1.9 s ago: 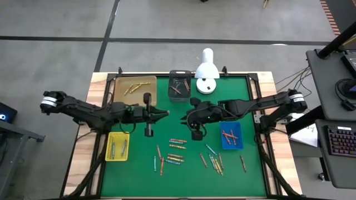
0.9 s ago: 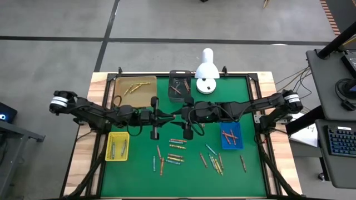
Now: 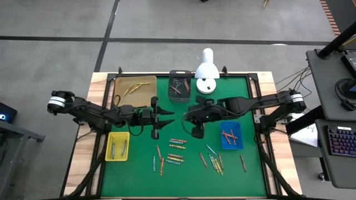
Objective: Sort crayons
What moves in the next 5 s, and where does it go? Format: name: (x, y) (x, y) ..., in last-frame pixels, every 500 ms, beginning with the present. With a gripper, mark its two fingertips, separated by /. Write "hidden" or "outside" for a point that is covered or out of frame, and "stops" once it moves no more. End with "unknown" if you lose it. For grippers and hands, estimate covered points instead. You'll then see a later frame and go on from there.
red crayon: (186, 118) (218, 130) (228, 134) stops
robot's left gripper: (174, 114)/(174, 119) (173, 115)/(174, 120) (174, 115)/(174, 121) (173, 114)/(174, 120) (164, 106)/(165, 111) stops
robot's right gripper: (187, 119)/(187, 118) (231, 138)/(231, 138) (231, 139)/(233, 136) (208, 125)/(210, 123) (199, 117)/(201, 116) stops

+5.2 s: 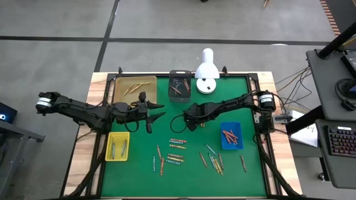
yellow crayon: (201, 119) (201, 119) (201, 119) (201, 119) (200, 119) (197, 119) (185, 121) (173, 123) (171, 123) (167, 117) (160, 102)
robot's left gripper: (164, 106)/(166, 112) (164, 106)/(166, 112) (164, 106)/(166, 112) (164, 106)/(166, 112) (164, 106)/(166, 112) (164, 106)/(166, 112) (167, 117)/(167, 122) (172, 124)/(171, 130) (180, 127)/(179, 132) (177, 126)/(177, 127) (161, 104)/(162, 104)
robot's right gripper: (197, 118)/(200, 116) (194, 117)/(197, 115) (198, 116)/(201, 114) (196, 117)/(199, 115) (194, 117)/(195, 116) (191, 117)/(191, 117) (179, 119)/(179, 119) (174, 124)/(174, 124) (171, 123)/(171, 123) (172, 123)/(172, 122) (177, 113)/(178, 108)

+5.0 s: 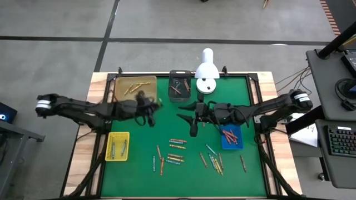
yellow crayon: (160, 102) (144, 90) (137, 88) stops
robot's left gripper: (161, 104)/(162, 104) (138, 89)/(138, 89) (136, 91)/(137, 92) (135, 89)/(136, 89) (148, 90)/(149, 91) (155, 92)/(156, 93) stops
robot's right gripper: (177, 113)/(178, 108) (176, 113)/(178, 107) (177, 115)/(179, 108) (179, 116)/(181, 111) (187, 117)/(189, 114) (195, 125)/(197, 123) (202, 125)/(205, 123) (202, 127)/(205, 125) (201, 127)/(202, 126) (198, 126)/(198, 126) (206, 129)/(206, 129)

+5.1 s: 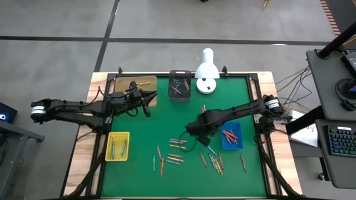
brown crayon: (159, 152) (159, 152) (159, 152) (159, 152) (159, 152) (159, 152) (159, 152) (159, 152) hidden hidden (169, 132)
blue crayon: (172, 162) (172, 162) (172, 162) (172, 162) (172, 162) (172, 162) (172, 162) (172, 162) (177, 163) (180, 163) (180, 163)
robot's left gripper: (156, 92)/(157, 93) (157, 93)/(157, 94) (157, 93)/(158, 94) (159, 95)/(159, 96) (163, 107)/(163, 109) (163, 135)/(163, 136) (159, 142)/(156, 148) (159, 145)/(156, 150) (158, 147)/(157, 149) (155, 146)/(155, 146) (165, 135)/(165, 135)
robot's right gripper: (214, 129)/(214, 129) (232, 132)/(232, 132) (234, 138)/(235, 138) (232, 139)/(234, 138) (217, 133)/(220, 130) (210, 127)/(210, 124) (205, 127)/(206, 125) (205, 128)/(205, 126) (204, 129)/(205, 127) (200, 129)/(200, 128) (182, 129)/(183, 127)

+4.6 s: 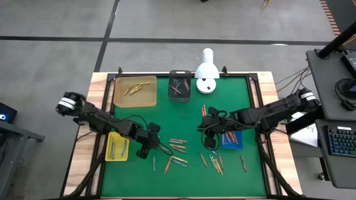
brown crayon: hidden (169, 132) (166, 126) hidden hidden hidden hidden hidden hidden (177, 84) (177, 84)
robot's left gripper: (156, 145)/(156, 145) (166, 133)/(166, 133) (165, 126)/(165, 126) (165, 126)/(165, 126) (164, 119)/(165, 123) (156, 111)/(158, 117) (150, 108)/(152, 114) (152, 109)/(153, 115) (154, 113)/(155, 118) (157, 117)/(158, 122) (163, 106)/(164, 109)
robot's right gripper: (197, 130)/(197, 128) (179, 128)/(179, 126) (168, 126)/(169, 123) (163, 128)/(163, 122) (163, 117)/(163, 117) (167, 87)/(167, 87) (172, 88)/(172, 88) (171, 89)/(172, 87) (177, 96)/(178, 94) (193, 118)/(194, 116) (203, 134)/(203, 132)

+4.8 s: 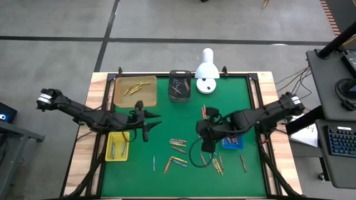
robot's left gripper: (161, 115)/(162, 120) (169, 102)/(169, 103) (166, 97)/(166, 97) (168, 96)/(168, 96) (168, 95)/(168, 95) (171, 92)/(171, 92) (171, 87)/(171, 87) (165, 105)/(165, 105) (161, 112)/(161, 112) stops
robot's right gripper: (199, 131)/(199, 129) (205, 130)/(205, 128) (206, 129)/(206, 127) (205, 129)/(206, 126) (205, 128)/(205, 125) (205, 128)/(205, 126) (203, 126)/(203, 123) (201, 118)/(202, 117) (200, 116)/(201, 115) (203, 111)/(203, 111) (202, 112)/(203, 112)

